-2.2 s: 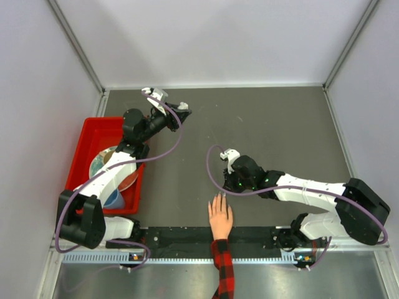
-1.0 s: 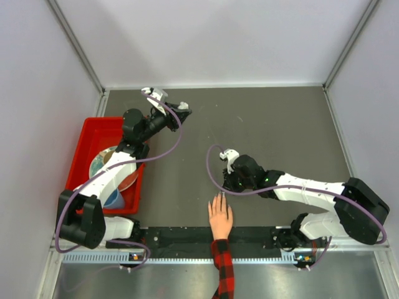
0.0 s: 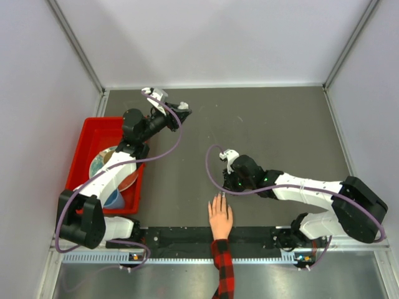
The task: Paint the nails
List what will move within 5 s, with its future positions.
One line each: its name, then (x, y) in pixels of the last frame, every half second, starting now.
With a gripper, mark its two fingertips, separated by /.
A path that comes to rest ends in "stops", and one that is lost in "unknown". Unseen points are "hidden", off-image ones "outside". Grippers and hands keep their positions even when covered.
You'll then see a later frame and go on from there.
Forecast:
nail polish bottle: (183, 107) (183, 107) (183, 107) (183, 107) (183, 107) (185, 110) (201, 137) (209, 156) (211, 158) stops
white nail polish brush cap: (224, 191) (224, 191) (224, 190) (224, 190) (224, 189) (227, 175) (233, 146) (224, 141) (216, 147) stops
robot's left gripper: (187, 107)/(190, 110) (187, 107)/(190, 110) (187, 107)/(190, 110) (187, 107)/(190, 110) (187, 107)/(190, 110) (188, 106)/(191, 109) (209, 138)/(209, 142) (216, 160)/(215, 165) stops
robot's right gripper: (224, 188)/(225, 187) (225, 188)/(225, 187) (224, 187)/(225, 187) (224, 186)/(225, 185) (224, 185)/(225, 184) (227, 170)/(227, 170) (233, 143)/(234, 142) (223, 138)/(224, 138) (216, 148)/(217, 147) (213, 145)/(214, 145) (212, 145)/(213, 144)

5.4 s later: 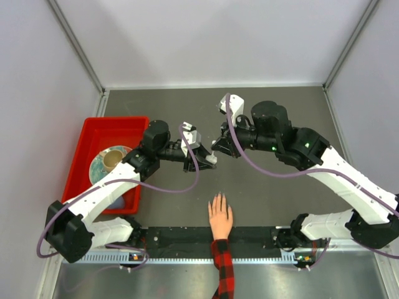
nail polish bottle: (211, 159) (211, 159) (211, 159) (211, 158) (209, 156) hidden hidden (210, 166) (211, 167) (211, 168) hidden
white nail polish brush cap: (214, 146) (214, 146) (214, 147) (213, 148) (211, 149) hidden hidden (213, 159) (213, 160) (213, 161) hidden
robot's left gripper: (217, 162)/(216, 166) (216, 161)/(216, 166) (217, 161)/(216, 166) (216, 160)/(216, 165) (214, 157)/(215, 161) (204, 150)/(207, 154) (206, 145)/(208, 149) (218, 165)/(217, 170) (217, 171)/(216, 176) (218, 171)/(216, 176) (218, 167)/(217, 172)
robot's right gripper: (213, 145)/(214, 144) (214, 146)/(215, 145) (214, 146)/(214, 145) (213, 149)/(213, 148) (210, 148)/(211, 148) (203, 144)/(204, 144) (200, 143)/(222, 139) (223, 159)/(229, 145) (212, 165)/(212, 155) (211, 164)/(211, 158) (211, 158)/(211, 157)

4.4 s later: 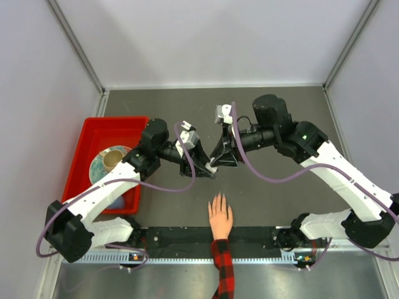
nail polish bottle: (211, 168) hidden hidden hidden (207, 158) (210, 168) (210, 166) hidden (200, 143) (207, 158) (210, 164)
white nail polish brush cap: (213, 161) hidden hidden hidden (206, 152) (209, 161) (209, 159) hidden (202, 138) (209, 153) (211, 158)
robot's left gripper: (218, 172)/(216, 176) (218, 169)/(217, 174) (206, 149)/(209, 153) (199, 142)/(202, 147) (216, 162)/(216, 167) (217, 174)/(215, 179) (217, 175)/(215, 179) (213, 153)/(214, 158) (204, 141)/(206, 146) (216, 165)/(215, 170) (216, 171)/(215, 176)
robot's right gripper: (211, 163)/(210, 157) (211, 159)/(211, 159) (199, 142)/(200, 142) (191, 139)/(202, 136) (218, 151)/(225, 136) (206, 169)/(207, 159) (207, 164)/(207, 161) (210, 148)/(212, 146) (201, 141)/(215, 138) (217, 154)/(223, 142) (206, 164)/(206, 159)

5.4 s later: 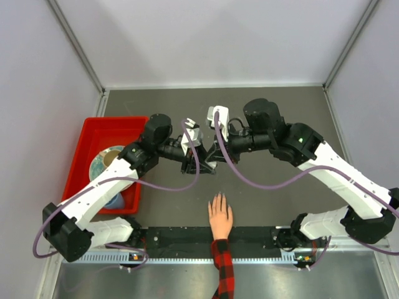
nail polish bottle: (211, 164) hidden (206, 155) (210, 166) (210, 164) (208, 155) (205, 149) (208, 158) (211, 167) hidden hidden
white nail polish brush cap: (210, 158) hidden (207, 150) (211, 160) (210, 157) (209, 149) (207, 145) (209, 151) (211, 159) hidden hidden
robot's left gripper: (216, 166)/(216, 171) (206, 148)/(208, 153) (213, 158)/(214, 164) (217, 172)/(215, 177) (217, 173)/(215, 178) (210, 154)/(212, 159) (209, 149)/(211, 154) (218, 169)/(216, 173) (217, 173)/(215, 178) (218, 160)/(218, 164) (210, 148)/(212, 152)
robot's right gripper: (207, 157)/(207, 156) (204, 140)/(206, 140) (221, 144)/(238, 130) (210, 171)/(211, 154) (208, 163)/(208, 161) (208, 147)/(209, 146) (204, 147)/(223, 139) (217, 162)/(222, 151) (209, 163)/(211, 152) (209, 151)/(210, 150) (205, 141)/(213, 139)

